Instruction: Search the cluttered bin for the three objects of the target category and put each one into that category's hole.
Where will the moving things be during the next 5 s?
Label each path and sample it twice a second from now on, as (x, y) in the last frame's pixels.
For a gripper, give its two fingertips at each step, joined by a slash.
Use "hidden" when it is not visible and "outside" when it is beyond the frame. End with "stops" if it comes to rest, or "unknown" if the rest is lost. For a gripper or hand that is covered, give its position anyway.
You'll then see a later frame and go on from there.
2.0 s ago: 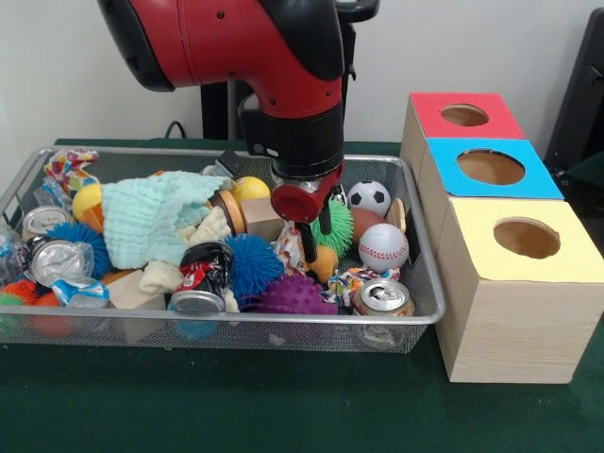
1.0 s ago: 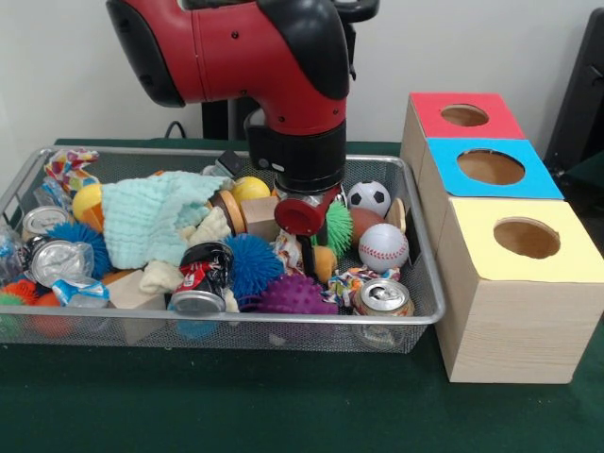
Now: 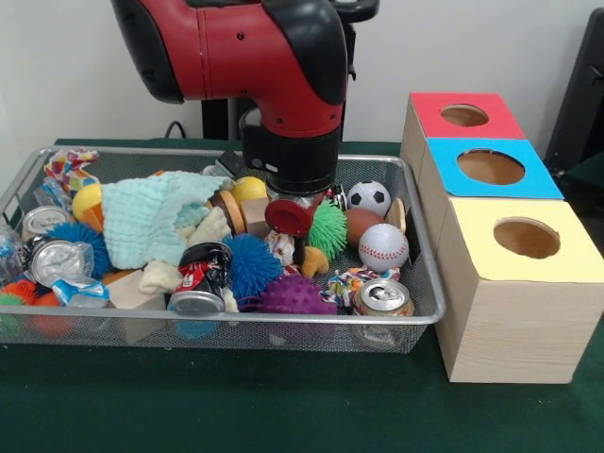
small brown plush animal: (301, 260) (295, 257) (309, 237) (330, 215) (347, 199) (343, 196) (334, 171) (363, 135) (389, 120) (418, 119) (456, 117)
green spiky ball with eyes: (318, 228) (315, 227) (321, 236) (330, 240) (339, 236) (337, 234) (335, 210) (363, 173) (382, 158) (393, 154) (398, 151)
gripper: (303, 260)/(303, 261) (297, 257)/(297, 257) (301, 240)/(301, 240) (338, 209)/(338, 209) (356, 193)/(356, 193) (347, 192)/(347, 192) (339, 163)/(339, 163) (368, 127)/(368, 127) (397, 114)/(397, 114) (424, 114)/(424, 114) (472, 112)/(472, 112)

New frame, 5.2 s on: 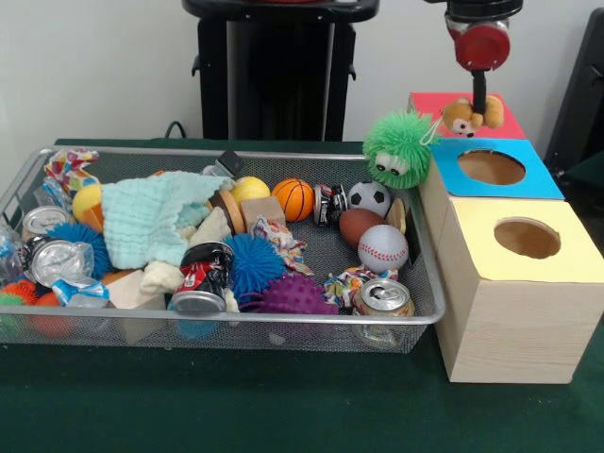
small brown plush animal: (473, 115) (474, 114) (470, 114) (464, 114) (457, 111) (452, 108) (455, 109) (468, 123) (468, 126) hidden hidden
green spiky ball with eyes: (399, 149) (399, 150) (398, 151) (397, 145) (395, 143) (391, 140) (390, 136) (390, 134) (391, 136) (385, 153) (378, 179)
gripper: (483, 109)/(483, 109) (484, 108)/(484, 108) (480, 108)/(480, 108) (474, 109)/(474, 109) (467, 108)/(467, 108) (462, 104)/(462, 104) (465, 106)/(465, 106) (483, 126)/(483, 126) (485, 129)/(485, 129) (481, 127)/(482, 131) (474, 122)/(477, 136)

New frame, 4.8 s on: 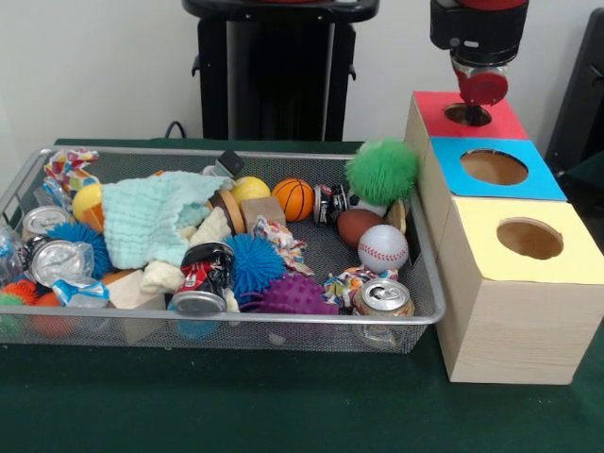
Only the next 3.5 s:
green spiky ball with eyes: (381, 173) (373, 187) stops
gripper: (473, 122)/(477, 136) (474, 122)/(478, 136) (473, 122)/(476, 136) (484, 123)/(484, 123) (493, 113)/(493, 113) (483, 104)/(483, 104) (456, 111)/(456, 111) (446, 100)/(446, 100)

